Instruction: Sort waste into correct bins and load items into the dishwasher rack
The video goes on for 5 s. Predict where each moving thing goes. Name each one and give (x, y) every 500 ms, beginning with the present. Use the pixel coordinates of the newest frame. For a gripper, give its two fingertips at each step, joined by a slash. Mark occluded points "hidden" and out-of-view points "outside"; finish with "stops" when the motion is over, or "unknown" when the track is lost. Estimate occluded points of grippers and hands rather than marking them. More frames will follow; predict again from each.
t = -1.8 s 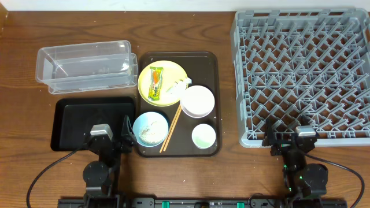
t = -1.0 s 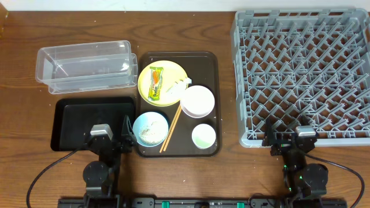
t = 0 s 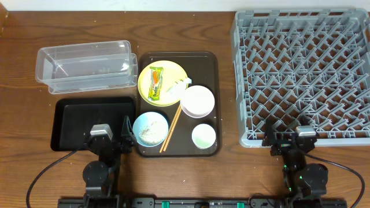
crumpled white tissue: (179, 87) (179, 87) (179, 87) (179, 87) (179, 87) (179, 86) (177, 76) (173, 62) hidden (104, 71) (104, 71)
robot's left gripper: (102, 120)/(127, 117) (103, 129)/(127, 124) (106, 123)/(131, 116) (108, 83)/(132, 79) (150, 75)/(171, 79) (164, 89)/(180, 93) (171, 93)/(176, 95) (130, 61)/(137, 62) (94, 61)/(114, 58) (137, 72)/(157, 74) (146, 85)/(164, 87)
robot's right gripper: (268, 119)/(300, 117) (271, 116)/(304, 116) (270, 108)/(303, 110) stops

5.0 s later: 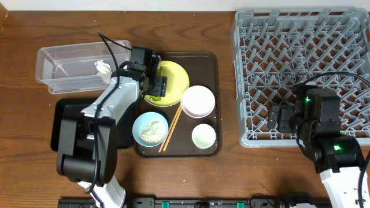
yellow-green snack wrapper: (156, 84) (157, 81) (151, 77) (136, 72) (120, 67) (113, 64) stops
robot's left gripper: (146, 85)/(164, 87) (157, 91)/(161, 92) (138, 64)/(140, 64) (100, 55)/(102, 52) (98, 58)/(106, 47) (131, 99)/(144, 91) (153, 123)/(167, 119) (163, 125)/(168, 124) (164, 124)/(165, 124) (165, 121)/(166, 121) (163, 122)/(171, 121)

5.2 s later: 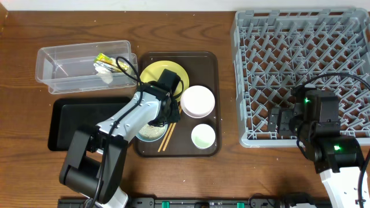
light blue bowl: (150, 124) (150, 122) (148, 121) (135, 117) (115, 110) (110, 104) (105, 99) (105, 105) (104, 101) (105, 105) (104, 101)
white rice: (152, 128) (152, 126) (150, 124) (135, 119) (115, 116) (110, 119) (106, 121) stops
robot's left gripper: (163, 120)/(172, 118) (165, 119)/(167, 119) (165, 126)/(166, 125) (147, 109)/(148, 109) (120, 99)/(121, 99) (105, 90)/(105, 90) (99, 89)/(98, 89) (99, 93)/(99, 92) (97, 89)/(97, 88) (99, 94)/(99, 93) (98, 91)/(97, 90)

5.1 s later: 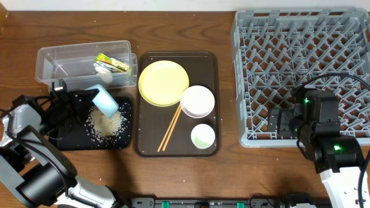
light blue bowl: (103, 101) (124, 108) (140, 114) (147, 118) (150, 120) stops
greenish-white cup: (203, 136) (203, 136) (203, 136) (203, 136) (203, 136) (203, 136) (197, 131) (177, 91) (193, 83) (202, 89) (203, 89)
robot's left gripper: (98, 91)/(98, 91) (120, 96)/(120, 95) (159, 114)/(160, 114) (163, 120)/(167, 121) (163, 118)/(176, 119) (187, 128)/(199, 132) (191, 137)/(191, 137) (166, 83)/(167, 83) (194, 90)/(194, 90) (200, 94)/(200, 94) (201, 95)/(201, 95)
robot's right gripper: (269, 112)/(302, 113) (269, 112)/(302, 113) (269, 112)/(302, 113) (269, 112)/(302, 113) (269, 112)/(302, 113) (269, 112)/(302, 114) (269, 113)/(301, 115) (256, 96)/(285, 94) (208, 112)/(219, 97) (202, 105)/(206, 82) (203, 104)/(205, 85)

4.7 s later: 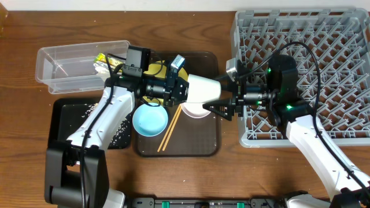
greenish-white cup: (203, 89) (203, 90) (202, 89) (217, 87) (231, 84) (258, 91) (287, 101) (306, 110) hidden hidden (309, 106)
robot's left gripper: (201, 95)/(201, 94) (201, 95)/(201, 95) (201, 95)/(201, 95) (197, 93)/(200, 90) (151, 99)/(156, 96) (123, 106)/(133, 103) (121, 107)/(132, 103) (120, 107)/(133, 103) (117, 113)/(131, 108) (111, 117)/(126, 111) (111, 117)/(126, 111)
robot's right gripper: (203, 106)/(206, 84) (203, 103)/(205, 84) (203, 100)/(205, 84) (203, 100)/(207, 86) (228, 90)/(238, 84) (277, 86)/(296, 87) (312, 100)/(331, 105) (298, 104)/(326, 111) (283, 74)/(307, 79) (212, 80)/(232, 74) (203, 100)/(213, 98)

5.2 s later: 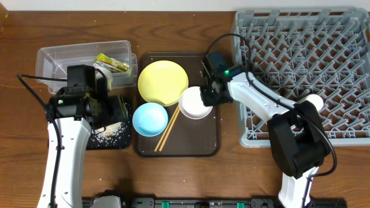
pale pink bowl: (195, 103) (212, 73) (245, 27) (259, 17) (261, 21) (261, 17) (259, 19) (258, 23) (255, 31) (252, 39) (248, 47)
robot's right gripper: (209, 100)/(210, 100) (231, 66)/(231, 66) (273, 14)/(273, 14) (282, 0)/(282, 0) (277, 12)/(277, 12) (279, 6)/(279, 6) (275, 12)/(275, 12) (275, 23)/(275, 23) (269, 47)/(273, 45) (250, 57)/(272, 50) (262, 92)/(262, 92)

